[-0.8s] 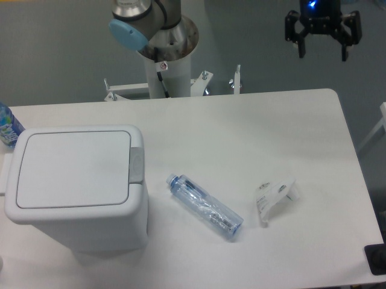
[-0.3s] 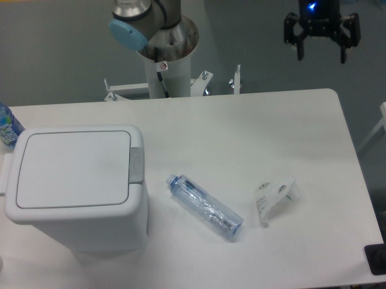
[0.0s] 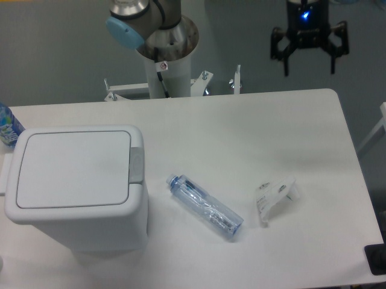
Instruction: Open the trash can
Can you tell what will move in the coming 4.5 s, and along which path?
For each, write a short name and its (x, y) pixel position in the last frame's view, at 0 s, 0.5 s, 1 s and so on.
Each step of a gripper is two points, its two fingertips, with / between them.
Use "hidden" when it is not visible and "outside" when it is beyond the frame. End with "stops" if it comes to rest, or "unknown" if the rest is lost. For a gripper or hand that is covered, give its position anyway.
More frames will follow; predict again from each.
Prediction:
white trash can lid: (74, 169) (74, 169) (74, 169) (74, 169) (74, 169) (74, 169) (74, 169) (74, 169) (49, 155) (22, 151)
gripper: (331, 71)/(288, 74) (262, 113)/(220, 116) (220, 151)/(175, 152) (199, 164)/(154, 164) (190, 164)/(146, 165) (185, 165)/(141, 165) stops

